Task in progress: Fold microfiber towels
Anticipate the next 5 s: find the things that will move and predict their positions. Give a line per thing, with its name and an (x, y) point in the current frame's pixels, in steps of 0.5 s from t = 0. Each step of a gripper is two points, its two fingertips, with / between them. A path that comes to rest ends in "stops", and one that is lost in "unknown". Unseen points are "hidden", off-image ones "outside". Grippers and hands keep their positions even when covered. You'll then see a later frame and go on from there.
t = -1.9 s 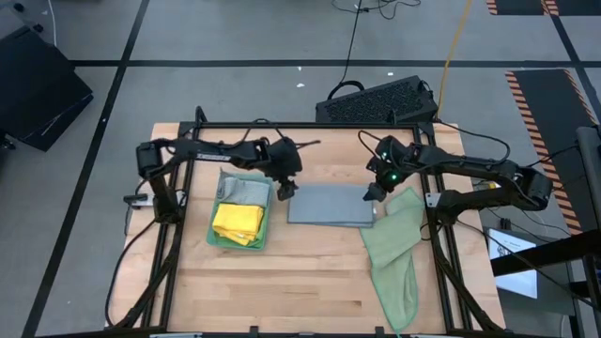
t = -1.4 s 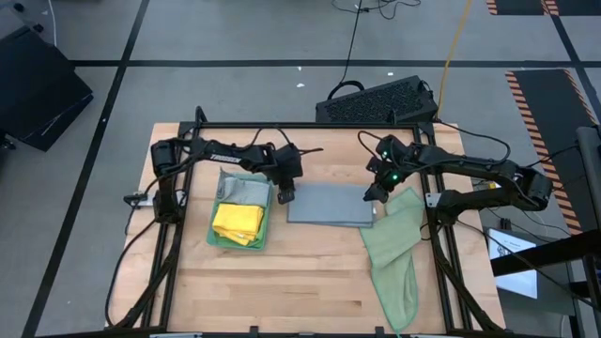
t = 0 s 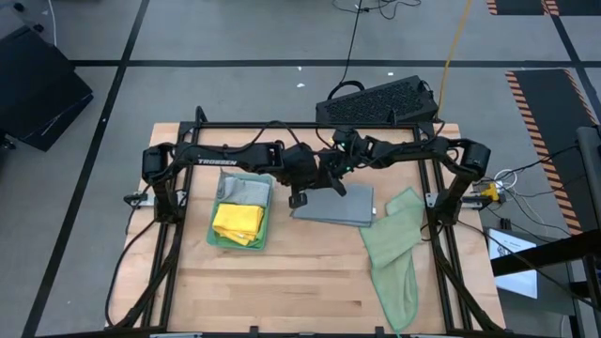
blue-gray towel: (333, 204) (333, 204) (333, 204) (333, 204) (332, 203) (327, 201) (323, 216) (315, 217) (313, 211) stops
robot's left gripper: (311, 187)/(311, 188) (309, 188)/(310, 191) (293, 192)/(300, 202) (293, 202)/(301, 213) (294, 215)/(295, 217) (293, 206)/(293, 206) (291, 215)/(291, 215) (285, 195)/(285, 196) (297, 183)/(297, 183) (294, 178)/(294, 178) (290, 197)/(290, 197)
robot's right gripper: (310, 188)/(309, 184) (310, 187)/(310, 186) (310, 186)/(310, 186) (310, 186)/(310, 186) (310, 186)/(310, 186) (311, 178)/(311, 178) (320, 188)/(320, 188) (326, 195)/(326, 195) (329, 175)/(329, 175) (329, 169)/(329, 169) (325, 183)/(325, 183)

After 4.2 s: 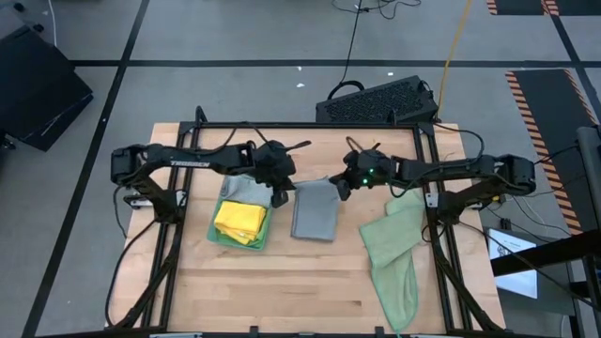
green plastic basket: (241, 212) (241, 212) (241, 212) (241, 212) (241, 212) (241, 212) (241, 212) (241, 212) (242, 210) (242, 205) (241, 194)
folded yellow towel: (239, 222) (239, 222) (239, 222) (239, 222) (239, 222) (239, 222) (239, 222) (239, 222) (239, 219) (239, 213) (235, 201)
folded light gray towel: (247, 191) (247, 191) (247, 191) (247, 191) (247, 191) (247, 191) (247, 191) (247, 191) (247, 189) (249, 184) (252, 175)
robot's left gripper: (296, 188)/(296, 188) (293, 181)/(293, 181) (290, 205)/(290, 206) (295, 218)/(295, 219) (297, 223)/(297, 224) (297, 226)/(295, 233) (305, 205)/(306, 212) (304, 192)/(305, 197) (300, 192)/(304, 202) (295, 200)/(298, 209) (293, 203)/(296, 212)
robot's right gripper: (330, 180)/(330, 180) (329, 171)/(329, 171) (324, 194)/(324, 194) (326, 201)/(326, 201) (328, 207)/(329, 205) (337, 218)/(340, 212) (324, 209)/(326, 204) (323, 221)/(324, 219) (332, 203)/(333, 200) (331, 195)/(333, 190) (321, 194)/(323, 188)

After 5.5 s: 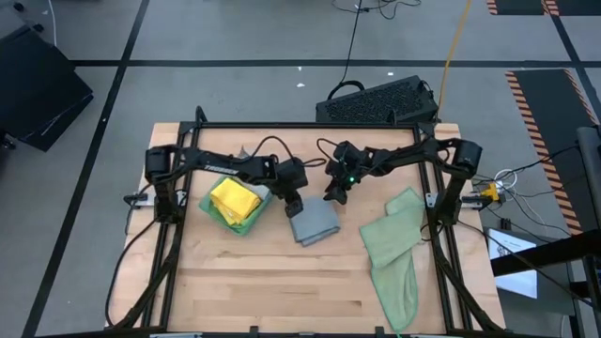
robot's left gripper: (299, 197)/(302, 206) (296, 201)/(299, 209) (300, 201)/(303, 210) (307, 197)/(310, 211) (303, 210)/(304, 213) (303, 210)/(306, 221) (302, 212)/(302, 213) (301, 214)/(301, 215) (299, 216)/(299, 216) (306, 225)/(306, 226) (304, 235)/(305, 242)
robot's right gripper: (323, 198)/(324, 191) (323, 201)/(323, 198) (327, 196)/(327, 195) (332, 206)/(332, 206) (332, 208)/(332, 208) (331, 211)/(331, 211) (330, 213)/(330, 212) (330, 205)/(330, 205) (331, 200)/(332, 200) (335, 208)/(335, 208) (336, 230)/(337, 224)

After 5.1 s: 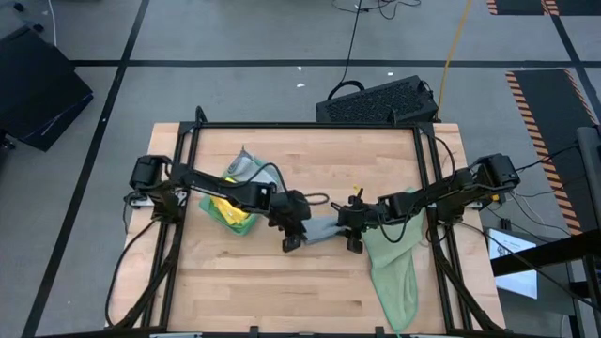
blue-gray towel: (322, 229) (322, 229) (322, 229) (321, 224) (301, 213) (269, 204) (256, 203) (243, 202) (235, 201) stops
robot's left gripper: (306, 234)/(307, 241) (310, 209)/(313, 218) (310, 219)/(313, 231) (316, 225)/(317, 227) (304, 208)/(304, 209) (243, 201)/(243, 202) (221, 200)/(221, 201) (237, 192)/(236, 194) (237, 177)/(233, 188) (238, 187)/(241, 192) (244, 198)/(244, 198)
robot's right gripper: (336, 233)/(337, 226) (340, 234)/(341, 224) (350, 229)/(352, 221) (349, 225)/(352, 217) (354, 218)/(357, 210) (356, 213)/(358, 204) (358, 217)/(361, 209) stops

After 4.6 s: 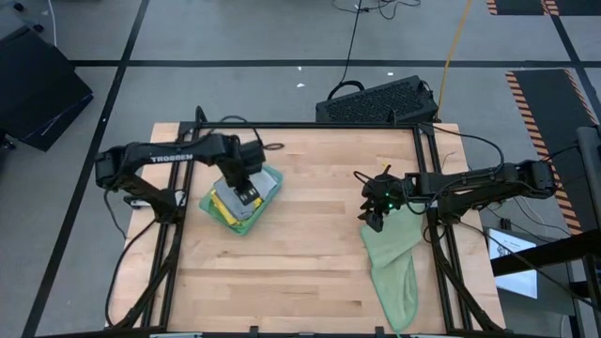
robot's left gripper: (244, 191)/(246, 194) (246, 198)/(246, 199) (244, 199)/(244, 199) (244, 210)/(244, 211) (233, 191)/(233, 191) (234, 195)/(235, 196) (243, 178)/(243, 178) (246, 199)/(246, 199) (269, 227)/(269, 227) (291, 230)/(292, 231) (302, 235)/(303, 236)
robot's right gripper: (358, 217)/(361, 209) (358, 219)/(361, 210) (358, 218)/(361, 211) (358, 218)/(361, 211) (357, 215)/(361, 207) (356, 214)/(361, 209) (350, 218)/(355, 214) (371, 218)/(378, 214) (368, 232)/(370, 218) (368, 237)/(365, 225) (365, 236)/(361, 226)

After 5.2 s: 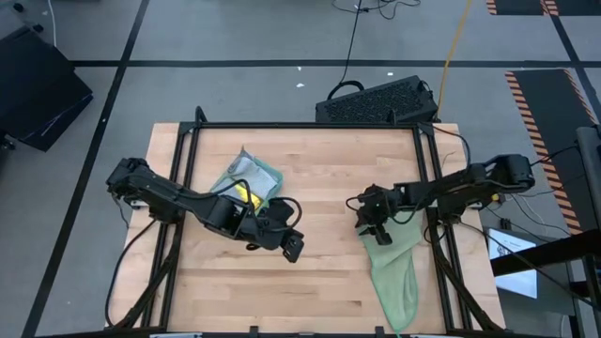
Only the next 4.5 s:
light green towel: (394, 253) (394, 253) (394, 253) (392, 254) (392, 254) (392, 254) (388, 253) (375, 246) (355, 234) (338, 229)
robot's left gripper: (303, 236)/(304, 236) (304, 227)/(304, 227) (304, 218)/(304, 218) (303, 219)/(304, 219) (304, 217)/(304, 218) (304, 215)/(304, 216) (310, 206)/(310, 206) (317, 191)/(323, 200) (336, 187)/(343, 201) (346, 182)/(347, 183)
robot's right gripper: (360, 236)/(357, 229) (356, 231)/(356, 231) (364, 232)/(363, 227) (360, 234)/(359, 230) (356, 234)/(353, 227) (353, 234)/(352, 234) (347, 225)/(347, 225) (344, 209)/(344, 209) (337, 183)/(337, 183) (336, 175)/(336, 175)

